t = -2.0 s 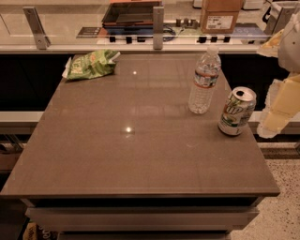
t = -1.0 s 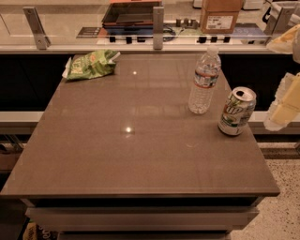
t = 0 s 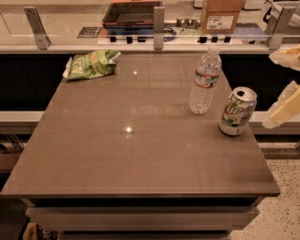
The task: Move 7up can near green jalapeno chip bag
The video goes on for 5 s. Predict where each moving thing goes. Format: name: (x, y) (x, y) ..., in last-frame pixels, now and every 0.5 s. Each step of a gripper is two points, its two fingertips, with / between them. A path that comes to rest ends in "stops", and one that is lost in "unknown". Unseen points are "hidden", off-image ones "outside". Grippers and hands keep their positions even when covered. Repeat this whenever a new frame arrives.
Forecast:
7up can: (237, 111) (237, 111) (237, 111) (237, 111) (237, 111) (237, 111) (236, 111) (234, 112) (234, 109) (235, 103) (239, 91)
robot gripper: (266, 125)/(270, 57) (256, 127)/(261, 64) (251, 131)/(256, 74) (245, 136)/(250, 82) (239, 133)/(245, 89) (232, 125)/(241, 95) (229, 122)/(238, 97) (227, 123)/(236, 98) (226, 120)/(236, 95) (226, 113)/(236, 89) (228, 102)/(240, 78)

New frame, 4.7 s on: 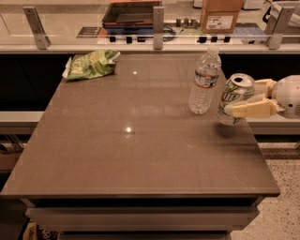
7up can: (236, 99) (240, 88) (247, 73) (251, 56) (241, 38) (229, 21) (216, 8) (202, 2) (190, 4) (177, 6) (161, 9)
robot gripper: (226, 110)/(237, 86) (229, 98)/(242, 75) (235, 84)/(248, 60) (237, 67)/(251, 43) (228, 48)/(242, 25) (217, 32)/(230, 10) (204, 18)/(217, 0) (191, 10)/(204, 0) (180, 11)/(192, 0) (166, 12)/(178, 1) (149, 16)/(161, 2)

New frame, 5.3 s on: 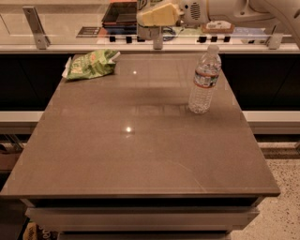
7up can: (150, 12) (147, 12) (145, 15) (146, 18) (150, 23) (152, 31) (150, 39) (149, 42) (149, 45) (144, 50) (139, 54)
robot gripper: (138, 18)/(149, 4) (135, 18)/(146, 4) (134, 20)/(145, 7) (136, 23)/(146, 10) (140, 28)/(150, 15) (142, 37)/(152, 23) (140, 45)/(150, 32) (140, 48)/(149, 35) (140, 51)/(149, 38) (135, 54)/(144, 42) (131, 57)/(139, 46)

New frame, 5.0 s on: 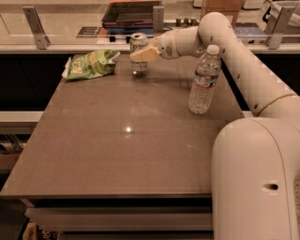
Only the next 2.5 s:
7up can: (139, 54) (137, 55) (135, 57) (134, 57) stops
robot gripper: (131, 57)/(139, 46) (129, 60)/(137, 48) (127, 62)/(135, 50) (126, 62)/(134, 50) (124, 67)/(132, 47) (123, 71)/(131, 45)

